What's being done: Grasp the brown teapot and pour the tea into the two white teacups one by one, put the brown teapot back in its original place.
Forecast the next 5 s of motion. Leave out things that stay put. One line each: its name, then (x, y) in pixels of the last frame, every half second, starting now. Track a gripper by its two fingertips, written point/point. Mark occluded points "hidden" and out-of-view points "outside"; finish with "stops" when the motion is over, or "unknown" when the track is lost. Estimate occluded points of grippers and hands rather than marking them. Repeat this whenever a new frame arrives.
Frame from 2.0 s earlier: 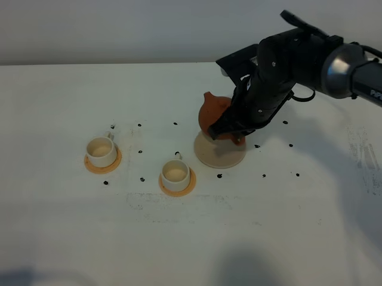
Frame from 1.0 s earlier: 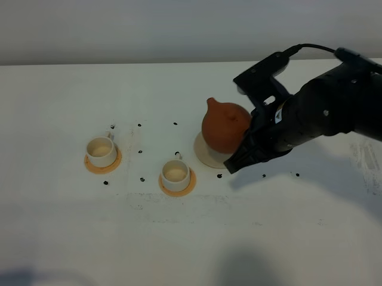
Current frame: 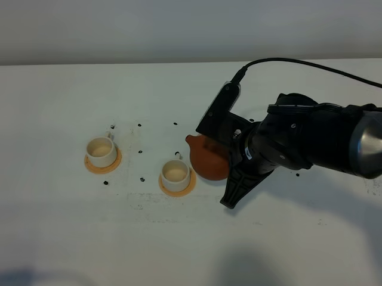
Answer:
brown teapot: (215, 157) (215, 162) (217, 164) (216, 165) (215, 164) (216, 160) (216, 158) (215, 155) (213, 151) (211, 150) (208, 149)
black robot gripper: (239, 170)/(243, 163) (240, 172)/(244, 165) (242, 170)/(244, 163) (241, 168)/(243, 162) (241, 165)/(242, 158) (242, 160)/(242, 153) (241, 156)/(241, 149) (241, 152)/(240, 145) (238, 146)/(236, 139) (235, 143)/(233, 137) (232, 141)/(229, 135)

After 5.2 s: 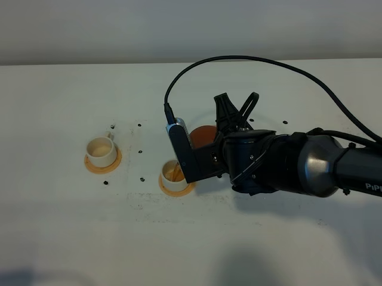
brown teapot: (208, 148) (207, 146) (207, 145) (207, 143) (207, 142) (207, 141) (206, 141) (205, 143) (205, 145) (196, 139) (200, 162)
black robot gripper: (231, 139)/(227, 133) (230, 137)/(226, 132) (229, 135)/(225, 130) (229, 133)/(224, 128) (228, 132)/(224, 126) (228, 130)/(224, 125) (228, 131)/(224, 125) (228, 134)/(224, 128) (228, 137)/(225, 131) (226, 144)/(227, 136) (225, 174)/(229, 168)

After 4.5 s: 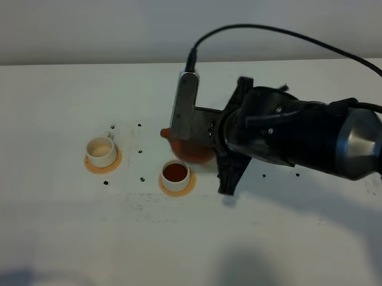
brown teapot: (196, 138) (200, 161) (211, 179) (219, 192) (212, 164) (182, 127) (141, 121) (135, 123) (128, 124) (126, 121) (124, 119)
black robot gripper: (226, 142)/(227, 135) (225, 173)/(229, 166) (235, 194)/(240, 187) (241, 206)/(246, 200) (234, 177)/(239, 170) (205, 138)/(209, 132) (166, 128)/(169, 121) (160, 125)/(161, 119) (154, 123)/(154, 116) (150, 118)/(149, 111) (147, 112)/(145, 106)

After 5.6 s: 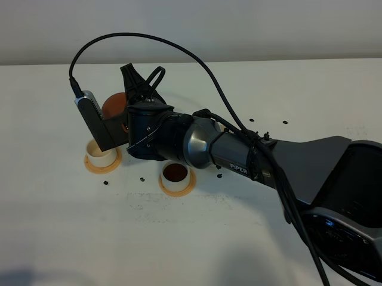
black robot gripper: (144, 105)/(140, 100) (142, 106)/(138, 101) (140, 107)/(136, 102) (139, 106)/(134, 101) (138, 102)/(133, 98) (137, 99)/(132, 95) (137, 99)/(131, 94) (136, 99)/(131, 94) (137, 98)/(131, 94) (137, 96)/(131, 93) (137, 94)/(131, 90)

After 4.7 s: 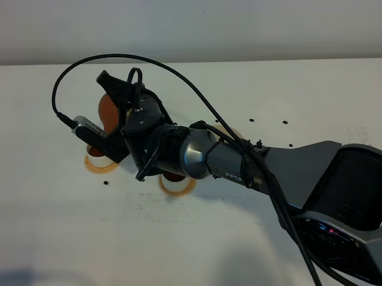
brown teapot: (118, 112) (118, 111) (118, 111) (118, 116) (113, 101) (90, 112) (74, 139) (88, 169) (100, 185) (107, 174) (130, 135)
black robot gripper: (137, 95)/(131, 91) (137, 93)/(131, 89) (137, 93)/(131, 89) (137, 101)/(132, 97) (136, 90)/(131, 85) (119, 113)/(118, 106) (105, 152)/(108, 144) (113, 183)/(117, 177) (123, 199)/(127, 193) (129, 188)/(133, 182) (150, 153)/(155, 147)

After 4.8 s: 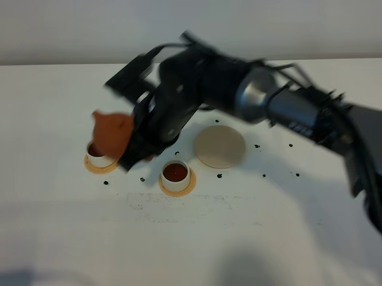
brown teapot: (118, 136) (156, 133) (194, 130) (216, 131) (218, 136) (220, 141) stops
black robot gripper: (138, 153)/(144, 148) (174, 151)/(180, 146) (209, 150)/(215, 145) (230, 151)/(236, 146) (232, 155)/(239, 151) (233, 158)/(242, 153) (227, 154)/(246, 144) (287, 132)/(308, 128) (333, 115)/(355, 116) outside outside

